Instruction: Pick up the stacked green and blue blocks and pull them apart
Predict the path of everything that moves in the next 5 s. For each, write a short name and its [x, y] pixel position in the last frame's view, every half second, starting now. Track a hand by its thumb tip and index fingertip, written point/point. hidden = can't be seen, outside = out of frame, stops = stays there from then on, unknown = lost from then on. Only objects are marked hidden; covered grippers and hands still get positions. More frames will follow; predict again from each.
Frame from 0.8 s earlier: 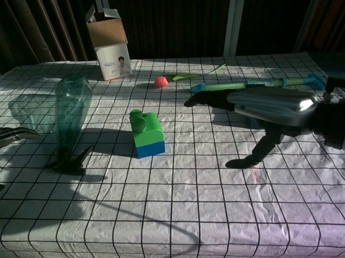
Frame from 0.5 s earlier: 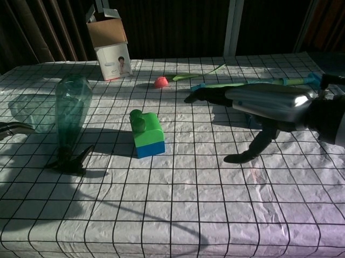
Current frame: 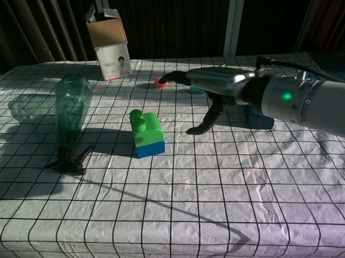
green toy block: [146, 128] [144, 128] [143, 126] [124, 95] [90, 56] [65, 31] [58, 40] [63, 30] [113, 12] [182, 54] [212, 105]
blue toy block: [148, 142] [146, 141] [146, 139] [124, 115] [86, 82] [58, 60] [53, 68] [48, 62] [26, 50] [14, 87] [19, 134]
left robot hand: outside outside outside outside outside [27, 88]/[39, 52] [36, 78]/[40, 55] [30, 68]/[37, 50] [11, 63]/[17, 40] [3, 103]/[10, 72] [7, 147]/[20, 108]
right robot hand: [187, 132]/[159, 82] [151, 135]/[133, 105] [143, 135]/[128, 108] [123, 106]/[109, 74] [89, 65]/[83, 30] [63, 38]/[64, 2] [58, 49]/[58, 8] [64, 39]/[67, 2] [112, 15]/[113, 0] [183, 58]/[174, 42] [214, 114]/[199, 88]

